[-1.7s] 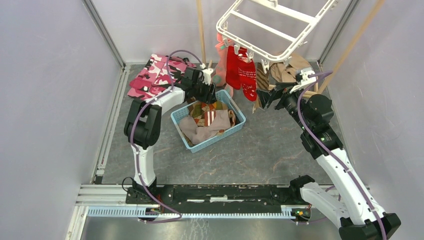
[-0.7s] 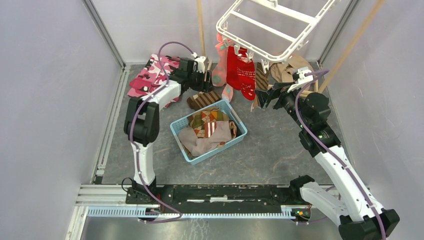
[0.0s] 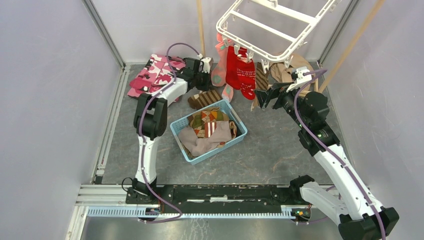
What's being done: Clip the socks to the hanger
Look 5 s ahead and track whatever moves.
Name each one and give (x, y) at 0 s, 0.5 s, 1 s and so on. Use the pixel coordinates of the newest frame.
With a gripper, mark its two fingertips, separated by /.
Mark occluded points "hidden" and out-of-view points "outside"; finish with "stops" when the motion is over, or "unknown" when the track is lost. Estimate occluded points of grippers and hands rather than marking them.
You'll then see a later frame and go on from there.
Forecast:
brown striped sock: (203, 100) (207, 103) (210, 107) (215, 110) (220, 112) (218, 113) (217, 112) (218, 110) (223, 103) (222, 103) (219, 109)
robot's left gripper: (214, 89)/(214, 89) (202, 65)/(202, 65) (211, 78)/(211, 78) (218, 97)/(218, 97) (221, 98)/(221, 98) (221, 99)/(221, 99) (221, 99)/(221, 99) (218, 99)/(218, 98) (200, 92)/(203, 100) (208, 103)/(210, 110) (213, 109)/(213, 109)
robot's right gripper: (256, 89)/(274, 83) (255, 91)/(273, 83) (240, 106)/(252, 89) (240, 108)/(250, 85) (219, 129)/(221, 105) (224, 123)/(228, 100) (223, 121)/(229, 99) (226, 106)/(226, 105) (235, 96)/(235, 95) (227, 100)/(228, 100) (225, 104)/(232, 93)

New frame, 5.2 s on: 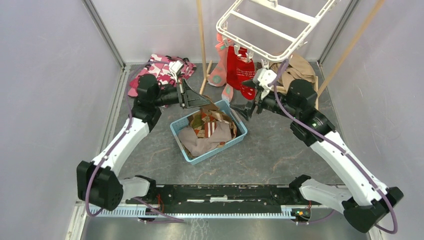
brown striped sock: (217, 113) (216, 113) (219, 111) (230, 104) (240, 93) (235, 104) (235, 106) (235, 108) (238, 110) (243, 111) (242, 112)
robot's left gripper: (211, 102)/(211, 102) (215, 99)/(215, 99) (216, 99)/(216, 99) (206, 88)/(204, 83) (212, 80)/(217, 103) (226, 77)/(229, 91) (230, 82)/(231, 85) (232, 84)/(232, 84) (234, 87)/(234, 87) (242, 91)/(242, 91) (241, 93)/(241, 93)
robot's right gripper: (230, 104)/(241, 84) (216, 118)/(220, 97) (217, 103)/(217, 102) (235, 92)/(235, 92) (246, 76)/(246, 76) (240, 87)/(240, 87) (238, 87)/(238, 87) (245, 88)/(251, 75) (289, 67)/(310, 56) (287, 80)/(301, 73) (286, 73)/(298, 61)

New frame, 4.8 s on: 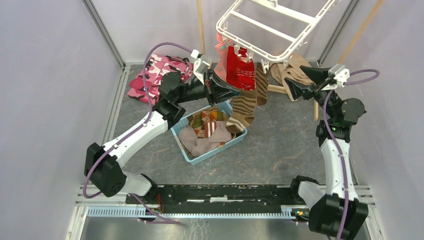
brown striped sock: (242, 111) (241, 115) (243, 114) (248, 115) (255, 114) (261, 112) (272, 114) (283, 116) (296, 114) (290, 112) (298, 114)
robot's left gripper: (242, 92)/(242, 92) (241, 94)/(241, 94) (245, 92)/(245, 92) (252, 94)/(252, 94) (255, 96)/(255, 96) (255, 94)/(255, 94) (267, 104)/(268, 109) (257, 96)/(259, 112) (263, 79)/(271, 89) (262, 84)/(276, 90) (272, 92)/(285, 101)
robot's right gripper: (287, 77)/(301, 66) (286, 75)/(298, 62) (274, 97)/(285, 84) (265, 104)/(276, 92) (258, 98)/(263, 92) (268, 92)/(268, 92) (279, 94)/(279, 94) (296, 98)/(296, 98) (307, 95)/(307, 95) (300, 93)/(300, 93) (305, 96)/(305, 96)

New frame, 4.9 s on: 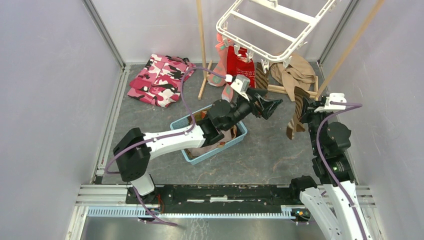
robot's left gripper: (269, 90)/(282, 98) (279, 86)/(293, 95) (282, 65)/(297, 72) (282, 63)/(295, 69) (283, 59)/(293, 65) (286, 56)/(295, 61) (286, 53)/(296, 58) (286, 50)/(296, 56) (287, 50)/(296, 56) (287, 49)/(295, 54) (290, 50)/(293, 52)

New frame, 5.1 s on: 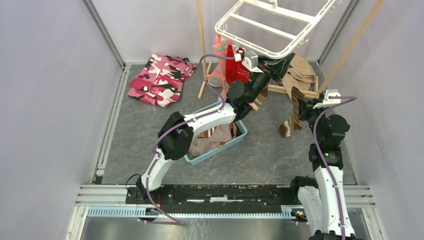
brown striped sock: (294, 113) (287, 109) (278, 99) (273, 95) (275, 92) (275, 92) (273, 95) (271, 98) (272, 95) stops
robot's left gripper: (290, 50)/(293, 52) (289, 52)/(292, 53) (287, 49)/(289, 50) (287, 49)/(289, 50) (287, 49)/(290, 51) (287, 49)/(289, 50) (286, 47)/(288, 49) (285, 47)/(287, 48) (282, 47)/(284, 48) stops
robot's right gripper: (300, 97)/(300, 97) (292, 93)/(292, 93) (288, 81)/(288, 81) (286, 72)/(286, 72) (285, 70)/(285, 70) (285, 70)/(285, 70) (283, 72)/(283, 72) (281, 74)/(281, 74) (282, 71)/(282, 71) (283, 69)/(283, 69) (285, 66)/(285, 66)

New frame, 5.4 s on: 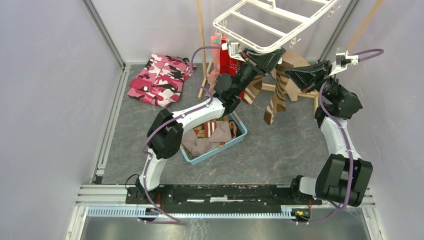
brown striped sock: (278, 94) (272, 94) (268, 96) (271, 95) (272, 92) (272, 89) (272, 88) (272, 89) (273, 91) (272, 95) (271, 98)
robot's right gripper: (286, 68)/(286, 68) (283, 75)/(283, 75) (279, 74)/(279, 74) (279, 71)/(279, 71) (279, 68)/(279, 68) (284, 67)/(284, 67) (285, 65)/(285, 65) (286, 64)/(286, 64) (284, 70)/(284, 70) (280, 74)/(280, 74) (277, 78)/(277, 78)

